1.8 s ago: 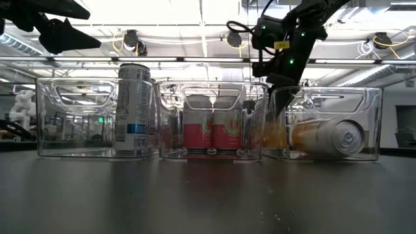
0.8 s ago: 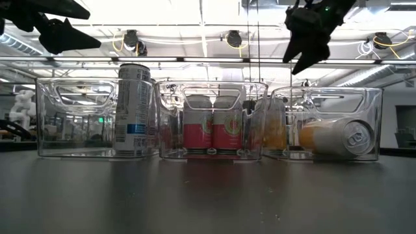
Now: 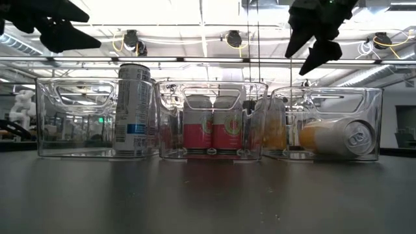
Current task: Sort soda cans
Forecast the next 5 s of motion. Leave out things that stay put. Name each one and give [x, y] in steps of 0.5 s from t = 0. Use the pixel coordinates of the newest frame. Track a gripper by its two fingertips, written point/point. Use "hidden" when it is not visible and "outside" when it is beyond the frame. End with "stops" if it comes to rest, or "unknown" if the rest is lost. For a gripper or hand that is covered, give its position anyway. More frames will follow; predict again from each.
orange and white soda can: [338, 138] [338, 138] [338, 138] [338, 138] [338, 138] [335, 138] [331, 138] [331, 138] [332, 138] [325, 130] [331, 124]
clear plastic bin: [322, 124] [322, 124] [322, 124] [322, 124] [322, 124] [325, 124] [327, 124] [329, 124] [330, 124] stops
left gripper: [101, 44]/[89, 18] [103, 47]/[93, 26] [103, 47]/[95, 27] [102, 51]/[94, 34] [101, 53]/[92, 37] [101, 56]/[91, 42] [100, 59]/[90, 47] stops
right gripper: [287, 57]/[300, 75] [283, 45]/[302, 68] [283, 47]/[307, 72] [287, 66]/[317, 86] [283, 70]/[317, 73] [299, 96]/[339, 97] [315, 122]/[361, 121] [321, 134]/[366, 131] [320, 135]/[359, 132] [313, 120]/[347, 116] [311, 102]/[338, 97]

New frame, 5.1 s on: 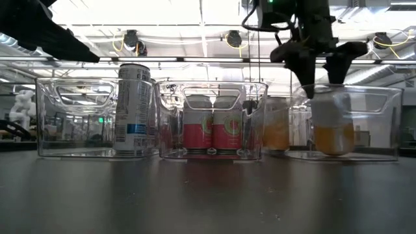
orange and white soda can: [332, 123] [333, 121] [340, 123] [340, 123] [340, 124] [340, 124] [339, 124] [321, 125] [314, 125] [311, 125] [311, 125]
clear plastic bin: [333, 124] [339, 123] stops
right gripper: [310, 99]/[336, 93] [306, 102]/[329, 95] [318, 96]/[341, 90] [324, 80]/[347, 79] [329, 65]/[354, 68] [351, 101]/[367, 102] [354, 132]/[367, 127] [332, 137]/[340, 134] [329, 122]/[334, 121] [331, 105]/[335, 105] [363, 101]/[367, 100]

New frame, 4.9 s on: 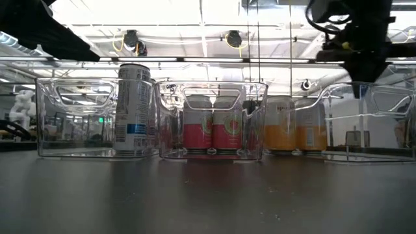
clear plastic bin: [342, 123] [342, 123] [333, 122] stops
left gripper: [99, 59]/[90, 47] [99, 59]/[90, 47] [99, 59]/[90, 47] [100, 58]/[91, 45] [101, 49]/[87, 22] [102, 43]/[85, 7] [103, 39]/[88, 4] [104, 36]/[90, 0] [105, 37]/[93, 1] [106, 38]/[96, 2] [107, 36]/[98, 3]
right gripper: [357, 98]/[361, 98] [388, 111]/[394, 109] [381, 121]/[387, 120] [396, 99]/[403, 98] [371, 72]/[377, 72] [353, 56]/[358, 57] [346, 56]/[351, 58] [339, 57]/[344, 58] [334, 64]/[347, 80] [328, 72]/[346, 94] [324, 77]/[342, 96]

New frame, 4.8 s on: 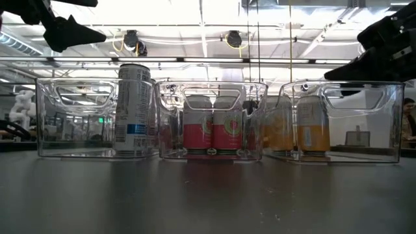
tall white and blue can: [133, 110] [133, 110] [133, 110] [133, 110] [133, 110] [133, 110] [133, 110] [132, 110] [128, 109] [118, 107] [117, 107]
left gripper: [107, 38]/[98, 3] [108, 34]/[99, 1] [108, 32]/[103, 2] [106, 40]/[116, 13] [104, 49]/[129, 25] [109, 62]/[144, 41] [117, 77]/[153, 64] [116, 84]/[151, 78] [116, 83]/[147, 79] [109, 79]/[136, 78] [109, 80]/[134, 80]

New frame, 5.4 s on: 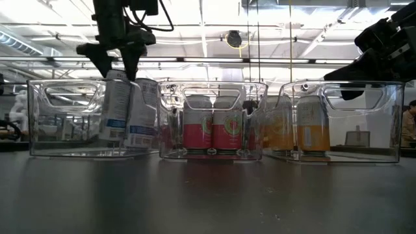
tall white and blue can: [116, 108] [122, 111] [125, 111] [125, 112] [123, 116] stops
tall white and blue can: [142, 114] [148, 116] stops
left gripper: [109, 80]/[132, 81] [115, 82]/[137, 85] [118, 83]/[140, 88] [119, 83]/[140, 88] [120, 83]/[140, 87] [118, 75]/[136, 74] [116, 65]/[131, 59] [115, 54]/[125, 47] [116, 42]/[120, 40] [106, 31]/[110, 31] [96, 30]/[99, 20]

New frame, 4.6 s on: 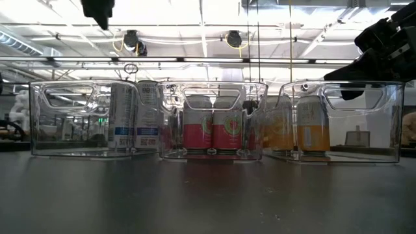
left gripper: [104, 29]/[107, 29] [94, 30]/[97, 18] [83, 31]/[89, 10] [70, 29]/[83, 6] [67, 38]/[84, 12] [77, 60]/[95, 33] [84, 75]/[102, 49] [84, 78]/[105, 55] [85, 81]/[108, 62] stops

